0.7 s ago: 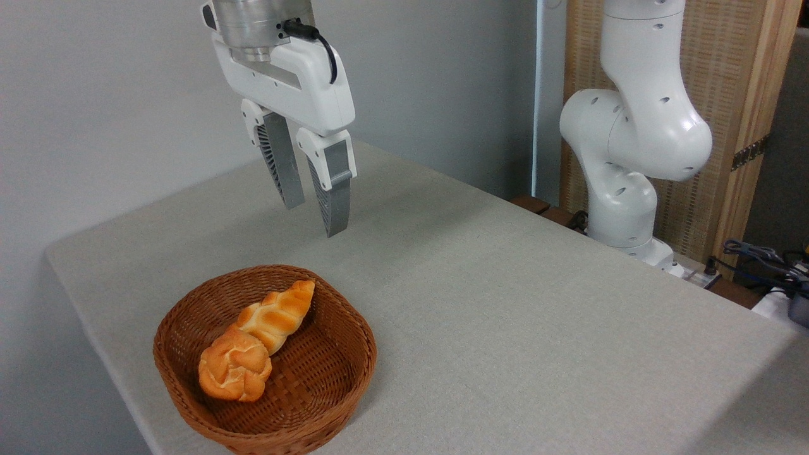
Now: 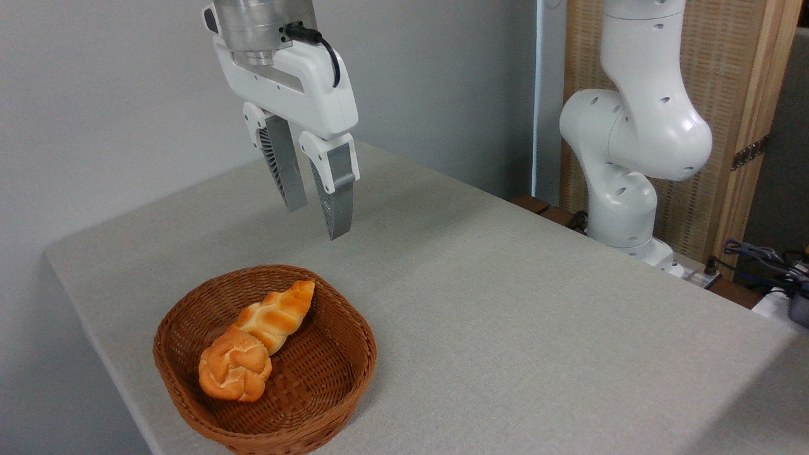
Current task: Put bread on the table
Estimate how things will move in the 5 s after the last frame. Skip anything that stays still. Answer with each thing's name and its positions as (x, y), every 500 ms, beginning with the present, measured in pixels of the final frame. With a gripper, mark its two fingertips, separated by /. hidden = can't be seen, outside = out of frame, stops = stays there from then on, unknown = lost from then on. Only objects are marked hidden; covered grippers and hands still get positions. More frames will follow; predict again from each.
round knotted bread roll: (235, 367) (235, 367) (234, 367) (231, 370) (227, 373) (226, 369) (225, 364) (224, 360) (281, 270) (370, 244) (378, 249)
robot gripper: (297, 209)/(340, 236) (261, 232)/(299, 266) (229, 259)/(262, 297) (218, 298)/(244, 337) (207, 336)/(226, 377) (209, 337)/(224, 369) (211, 337)/(221, 361) (212, 337)/(219, 353) (265, 250)/(274, 263) (356, 227)/(363, 238) (364, 234)/(369, 244)

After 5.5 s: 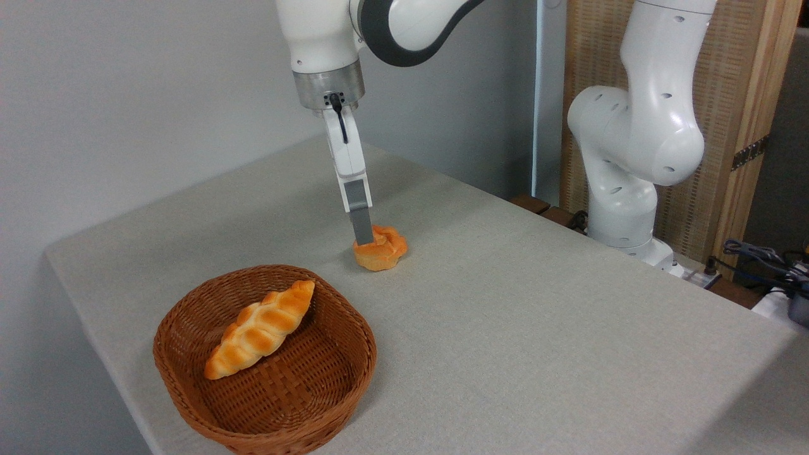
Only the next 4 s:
robot gripper: (360, 233)/(364, 243) (322, 181)/(349, 212) (303, 195)/(338, 224) (290, 210)/(332, 237) (299, 221)/(342, 247) (308, 213)/(350, 240) (317, 224)/(358, 251) (320, 224)/(360, 252) (305, 212)/(346, 241)

